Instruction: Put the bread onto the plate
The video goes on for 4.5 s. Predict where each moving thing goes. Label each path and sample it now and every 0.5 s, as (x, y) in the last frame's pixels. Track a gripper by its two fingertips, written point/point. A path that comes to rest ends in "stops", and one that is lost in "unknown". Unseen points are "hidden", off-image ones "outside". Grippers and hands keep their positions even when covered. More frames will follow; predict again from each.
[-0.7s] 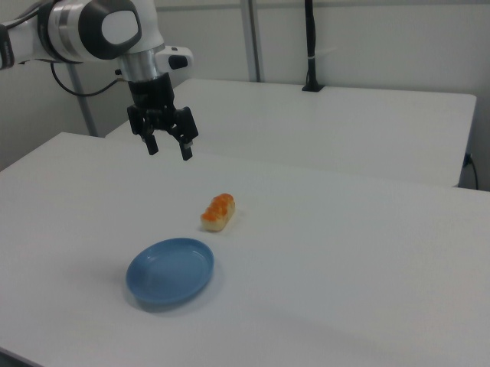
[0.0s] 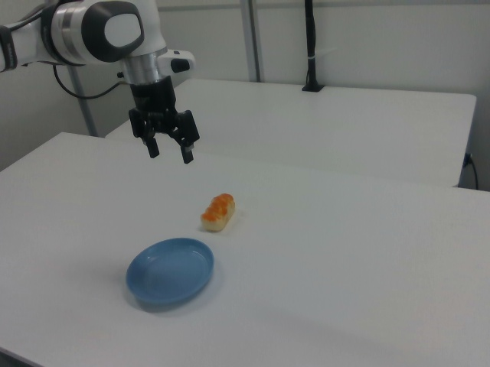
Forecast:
orange-topped bread: (218, 212) (218, 212) (218, 212) (218, 212) (204, 209) (190, 207) (177, 221) (167, 263) (169, 268) (170, 272)
gripper: (188, 161)/(157, 157) (192, 160)/(161, 155) (216, 165)/(186, 160) (234, 197)/(207, 192) (232, 214)/(208, 212) (218, 192)/(209, 192) (180, 227)/(170, 225) (179, 265)/(161, 262) (192, 239)/(160, 234) (186, 160)/(157, 154)

